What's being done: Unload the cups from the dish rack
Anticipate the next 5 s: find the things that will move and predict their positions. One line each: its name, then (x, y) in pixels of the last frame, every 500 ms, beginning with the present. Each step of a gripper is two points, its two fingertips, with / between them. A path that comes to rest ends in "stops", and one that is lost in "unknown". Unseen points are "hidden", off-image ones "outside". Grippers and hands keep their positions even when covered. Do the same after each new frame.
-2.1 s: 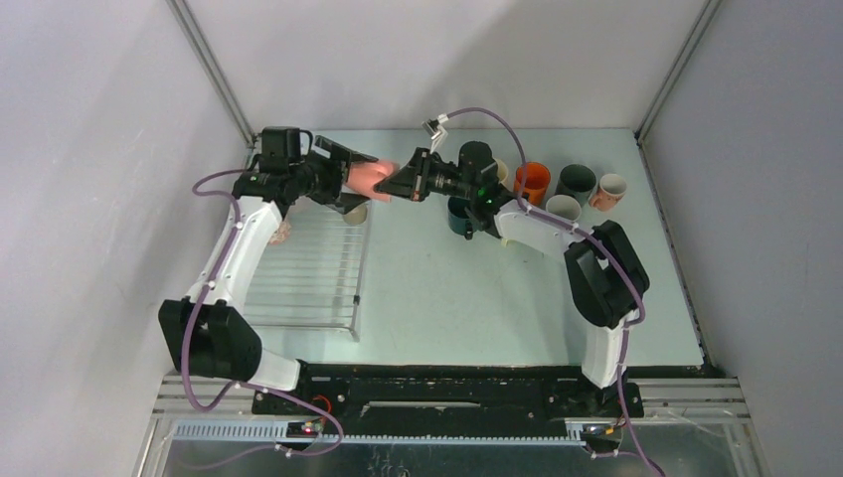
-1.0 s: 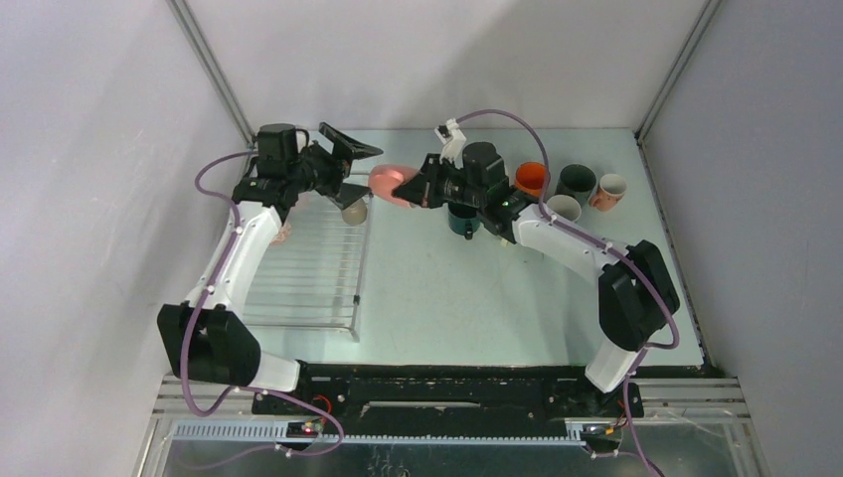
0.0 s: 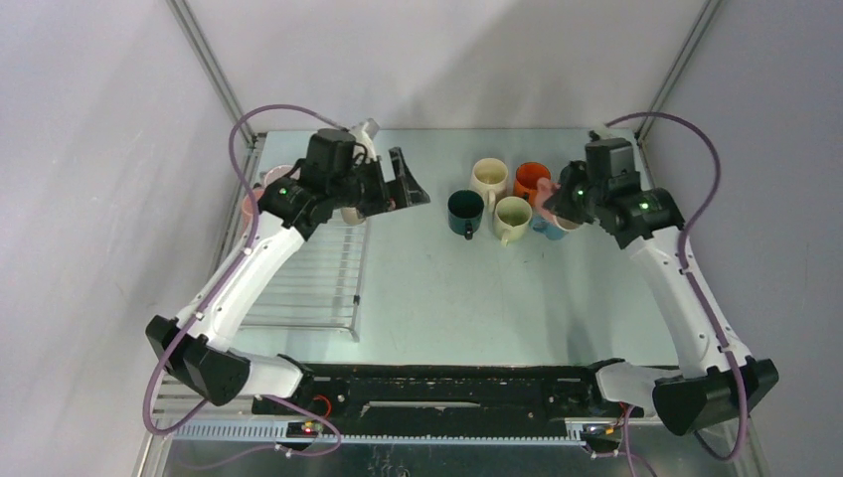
plain salmon mug: (557, 204) (624, 229) (617, 231) (609, 232) stops
robot's left gripper: (395, 206)/(428, 198) (412, 221)/(447, 224) (411, 225)/(446, 229) (410, 233)/(444, 237) (411, 234)/(445, 238) (406, 233)/(441, 238) (322, 212)/(362, 201) (252, 216)/(287, 193) (240, 188)/(274, 168) (240, 209)/(273, 190) (243, 215)/(277, 198)
robot's right gripper: (551, 205)/(551, 205) (608, 223)/(608, 223) (600, 227)/(600, 227) (597, 225)/(597, 225) (595, 218)/(605, 224) (596, 199)/(616, 211) (530, 177)/(569, 189) (468, 202)/(505, 204) (442, 219)/(478, 217) stops

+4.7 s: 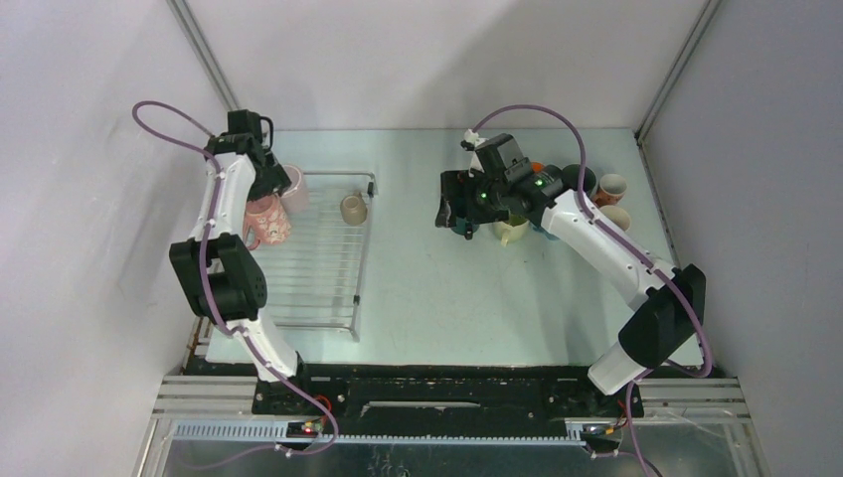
pink patterned mug: (265, 219) (265, 219) (265, 219) (267, 224) (280, 227) (286, 232) (297, 238) (307, 242) (312, 242) stops
robot's left gripper: (243, 213)/(277, 195) (242, 215)/(277, 199) (243, 213)/(277, 200) (246, 216)/(281, 203) (261, 218)/(297, 208) (266, 222)/(303, 212) (277, 229)/(314, 220) (293, 236)/(330, 229) (295, 234)/(333, 225) (291, 232)/(328, 217) (284, 234)/(311, 203)
robot's right gripper: (438, 223)/(473, 219) (438, 226)/(472, 222) (436, 227)/(470, 222) (436, 226)/(470, 222) (436, 227)/(469, 222) (435, 228)/(468, 223) (434, 230)/(466, 225) (432, 233)/(464, 228) (430, 236)/(462, 231) stops

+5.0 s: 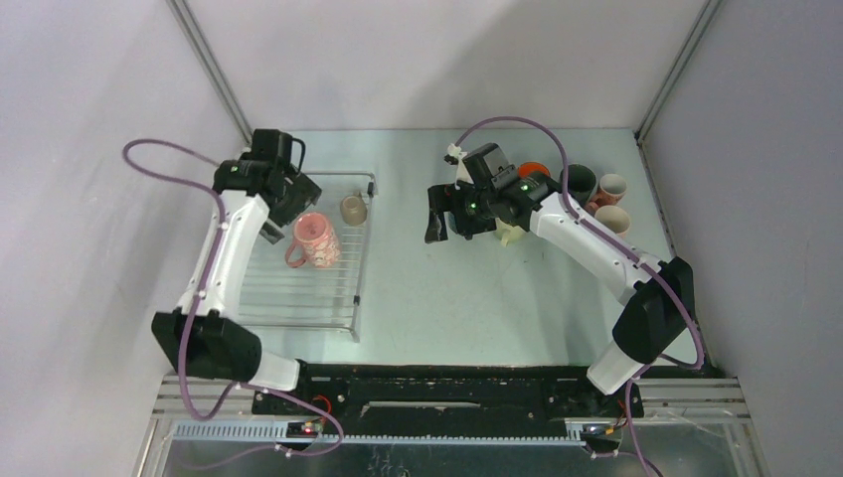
pink patterned mug: (315, 241) (315, 241) (315, 241) (315, 241) (321, 240) (323, 240) (321, 236) (330, 228) (358, 222) (386, 217) (408, 218)
robot's left gripper: (284, 234)/(312, 204) (290, 265)/(287, 225) (295, 269)/(283, 235) (305, 268)/(295, 242) (306, 260)/(304, 253) (309, 257)/(308, 254) (303, 241)/(303, 237) (313, 216)/(314, 212) (354, 197)/(356, 195) (387, 189)/(389, 185) (406, 177)/(407, 175)
robot's right gripper: (427, 239)/(460, 232) (427, 239)/(460, 232) (427, 239)/(460, 233) (428, 239)/(461, 232) (428, 239)/(461, 232) (428, 239)/(461, 232) (429, 239)/(462, 232) (419, 231)/(450, 224) (405, 206)/(424, 201) (410, 199)/(419, 197) (404, 202)/(407, 205)

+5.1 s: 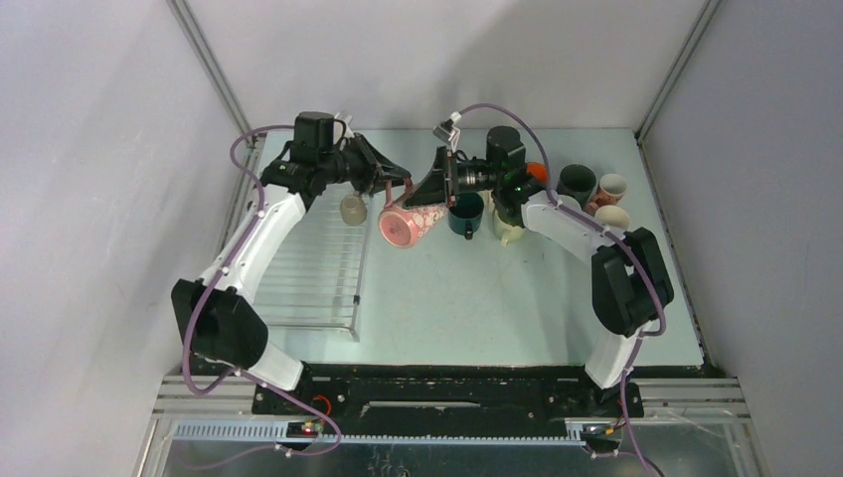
pink patterned mug: (411, 219) (415, 221) (420, 217) (424, 218) (437, 219) (486, 238) (535, 257) (577, 273) stops
robot's left gripper: (407, 177)/(408, 175) (415, 178)/(416, 177) (424, 174)/(425, 173) (428, 175)/(428, 174) (419, 176)/(431, 164) (398, 181)/(423, 169) (385, 197)/(420, 193) (384, 198)/(421, 195) (384, 198)/(420, 195) (371, 205)/(409, 201) (314, 201)/(355, 188)
robot's right gripper: (403, 204)/(406, 207) (413, 207)/(411, 212) (431, 202)/(426, 206) (431, 207)/(431, 207) (437, 213)/(437, 213) (464, 231)/(466, 231) (533, 256)/(535, 256) (565, 261)/(567, 261) (565, 262)/(568, 263) (555, 253)/(583, 263) (550, 234)/(589, 246)

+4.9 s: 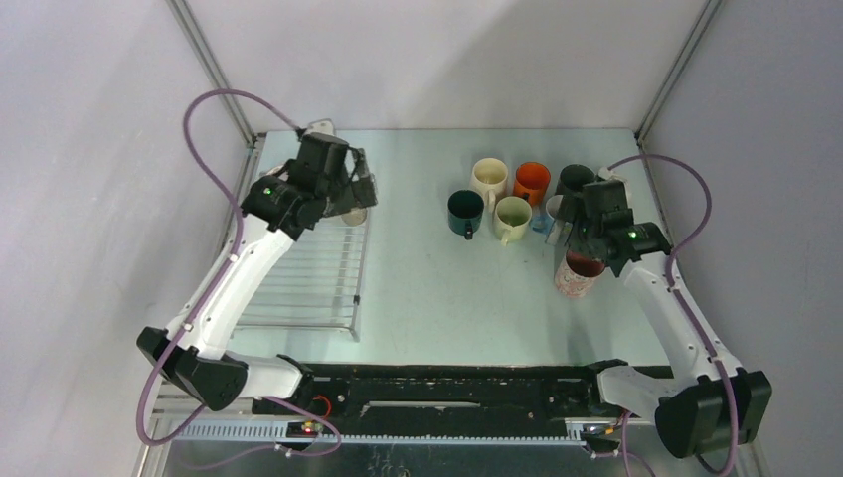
pale pink mug: (286, 188) (286, 188) (286, 188) (286, 188) (287, 188) (293, 191) (299, 193) (301, 195) (302, 197) (300, 199) (303, 204)
robot's left gripper: (326, 203)/(367, 193) (250, 209)/(273, 174) (253, 216)/(254, 180) (262, 209)/(257, 181) (267, 207)/(261, 185) (273, 205)/(269, 192) (278, 203)/(278, 200) (281, 202)/(281, 200) (279, 197)/(278, 196) (274, 193)/(274, 192) (276, 191)/(276, 190)
robot's right gripper: (552, 238)/(591, 251) (512, 229)/(551, 233) (499, 235)/(538, 235) (495, 235)/(533, 234) (494, 237)/(531, 235) (493, 237)/(531, 235) (493, 236)/(531, 235) (494, 236)/(531, 235) (493, 237)/(531, 235) (491, 238)/(529, 235) (472, 219)/(509, 216)

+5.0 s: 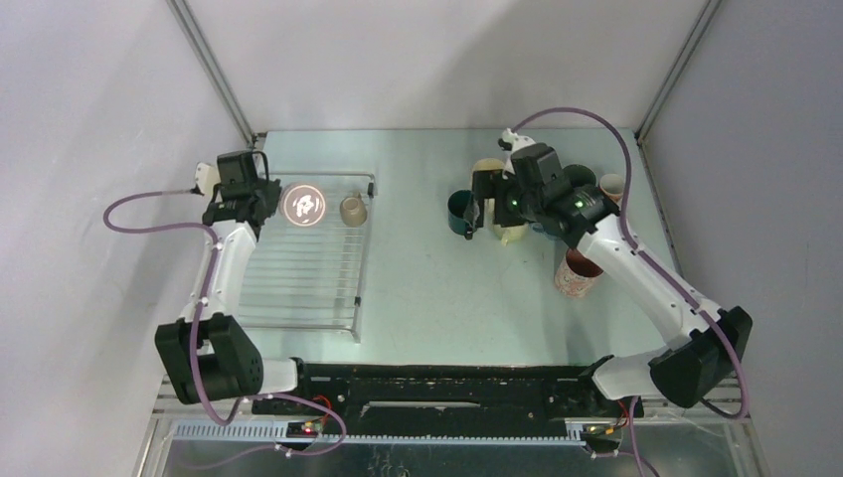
pale pink mug: (303, 204) (302, 206) (322, 208) (345, 210) (364, 209) (374, 203) (384, 195) (391, 188) (398, 181) (410, 178) (428, 182)
robot's left gripper: (276, 191)/(276, 190) (277, 188)/(277, 187) (302, 186)/(302, 185) (333, 189)/(334, 188) (351, 186)/(352, 185) (361, 179)/(361, 178) (368, 170)/(369, 169) (375, 159)/(375, 159) (381, 148)/(381, 148) (378, 149)/(389, 139) (366, 163)/(385, 147)
robot's right gripper: (467, 216)/(504, 212) (414, 202)/(445, 194) (380, 195)/(401, 184) (373, 187)/(386, 179) (389, 172)/(398, 173) (392, 176)/(397, 184) (398, 166)/(395, 179) (400, 164)/(397, 175) (399, 164)/(398, 166) (411, 166)/(411, 167) (431, 172)/(431, 172)

